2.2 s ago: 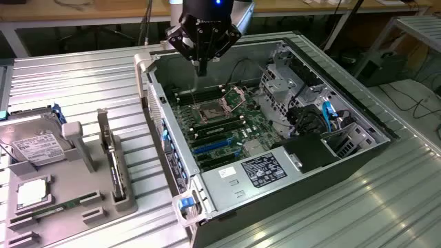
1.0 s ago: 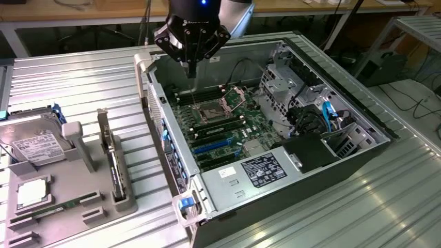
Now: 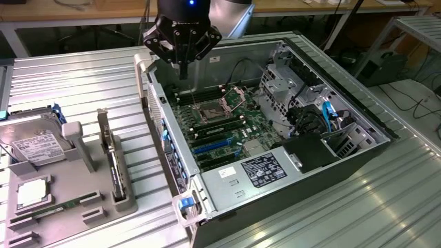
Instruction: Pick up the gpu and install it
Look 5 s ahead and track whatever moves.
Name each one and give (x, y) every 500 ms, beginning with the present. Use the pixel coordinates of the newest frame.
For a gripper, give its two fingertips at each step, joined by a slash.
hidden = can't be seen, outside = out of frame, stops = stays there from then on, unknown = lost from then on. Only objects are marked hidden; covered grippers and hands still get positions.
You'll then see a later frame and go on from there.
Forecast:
gripper: (183, 75)/(182, 75) (179, 76)/(178, 76) (176, 76)/(176, 76) (173, 77)/(173, 77) (170, 77)/(170, 77) (167, 78)/(167, 78) (165, 78)/(165, 78) (163, 79)/(163, 79) (160, 80)/(159, 80) (155, 82)/(155, 82) (153, 82)/(153, 82)

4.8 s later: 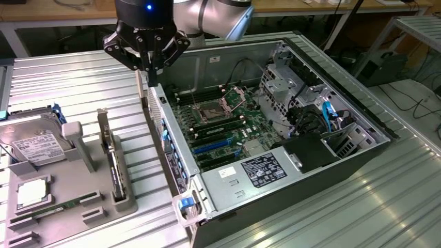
gripper: (153, 82)/(153, 82) (152, 83)/(151, 83) (148, 84)/(148, 84) (144, 85)/(144, 85) (139, 86)/(139, 86) (134, 87)/(134, 87) (130, 88)/(129, 88) (125, 89)/(124, 89) (120, 90)/(119, 90) (115, 91)/(114, 91) (111, 92)/(110, 92)

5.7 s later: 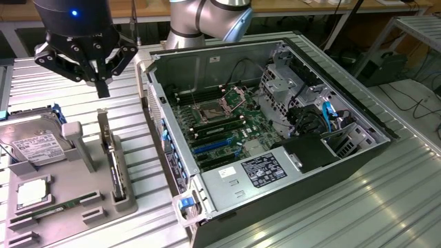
gripper: (105, 93)/(105, 93) (101, 94)/(101, 94) (98, 94)/(97, 94) (93, 95)/(93, 95) (93, 95)/(92, 95) (93, 95)/(92, 95) (93, 95)/(91, 96) (102, 93)/(83, 97) (109, 91)/(74, 97) (112, 89)/(70, 97) (112, 91)/(70, 99)

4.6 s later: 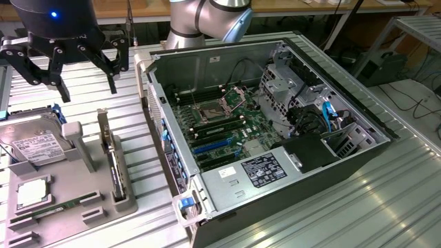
gripper: (112, 89)/(70, 97) (112, 91)/(70, 99) (113, 94)/(70, 102) (113, 96)/(71, 105) (114, 98)/(71, 107) (114, 101)/(71, 110) (115, 102)/(72, 111) (115, 104)/(73, 114) (116, 108)/(74, 117) (117, 111)/(75, 121) (118, 113)/(75, 123)

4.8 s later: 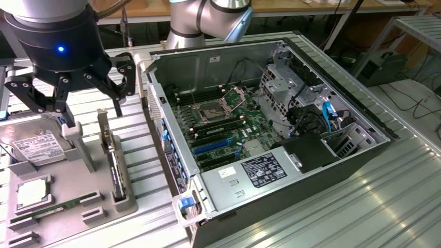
gripper: (117, 112)/(75, 122) (118, 115)/(76, 124) (119, 117)/(77, 126) (119, 119)/(78, 129) (120, 121)/(79, 131) (120, 123)/(80, 133) (121, 125)/(81, 134) (121, 127)/(82, 137) (122, 130)/(84, 140) (123, 134)/(85, 144) (125, 139)/(87, 150)

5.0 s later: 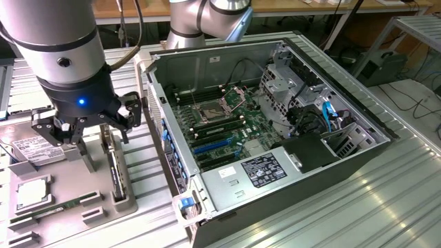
gripper: (125, 139)/(87, 150) (126, 145)/(90, 156) (127, 147)/(91, 158) (127, 148)/(92, 158) (128, 150)/(94, 160) (129, 154)/(95, 163) (129, 156)/(96, 166) (130, 158)/(97, 168) (131, 161)/(98, 171) stops

